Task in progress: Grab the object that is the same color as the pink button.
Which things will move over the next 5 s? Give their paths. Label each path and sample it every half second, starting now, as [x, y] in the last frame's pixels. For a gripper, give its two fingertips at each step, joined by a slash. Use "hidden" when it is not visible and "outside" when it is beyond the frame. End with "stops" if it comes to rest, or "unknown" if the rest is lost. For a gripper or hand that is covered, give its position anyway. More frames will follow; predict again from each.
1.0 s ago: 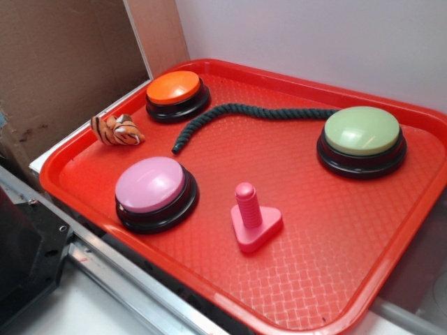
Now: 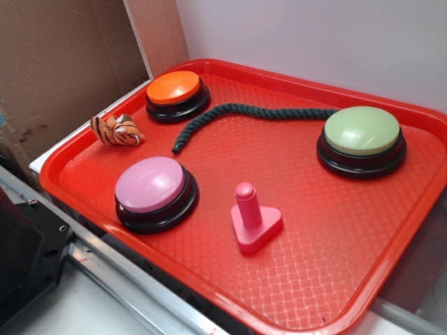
pink toy screw with triangular head: [254, 221] [254, 221] [254, 221] [254, 221] [254, 221] [254, 221] [254, 221] [261, 214] [263, 214] [268, 209] [229, 154]
robot's right gripper: outside outside [162, 19]/[188, 45] [184, 44]/[210, 76] [180, 52]/[205, 83] [224, 89]/[242, 128] [216, 140]/[232, 175] [253, 175]/[263, 217] [257, 183]/[267, 223] [269, 200]/[277, 223] [218, 138]/[235, 158]

